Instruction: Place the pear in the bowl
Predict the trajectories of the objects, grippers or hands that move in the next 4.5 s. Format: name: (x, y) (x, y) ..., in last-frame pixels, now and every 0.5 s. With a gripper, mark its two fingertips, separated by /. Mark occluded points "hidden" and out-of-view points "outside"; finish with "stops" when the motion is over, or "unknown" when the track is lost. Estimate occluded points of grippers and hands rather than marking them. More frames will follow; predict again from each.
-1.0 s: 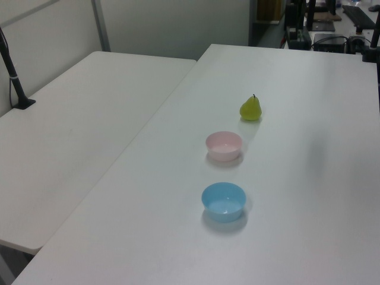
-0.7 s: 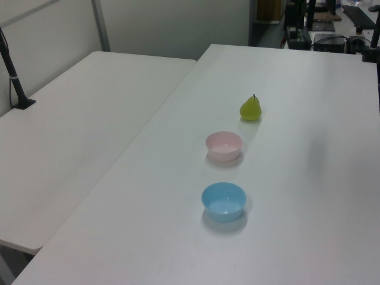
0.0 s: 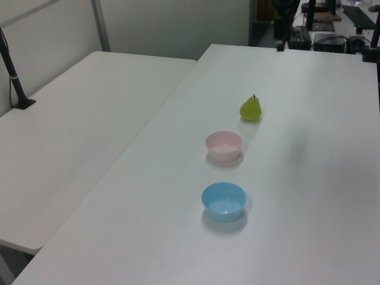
green pear: (251, 109) (251, 109) (251, 109) (251, 109) (248, 100) (233, 107) (225, 137) (223, 142) stops
gripper: (287, 41)/(281, 51) (253, 75)/(246, 87) (251, 91)/(246, 104) (253, 103)/(249, 115) (250, 97)/(247, 106) (235, 102)/(231, 112) (227, 132)/(222, 143) (227, 124)/(219, 140) (255, 66)/(244, 79) (283, 39)/(273, 49)

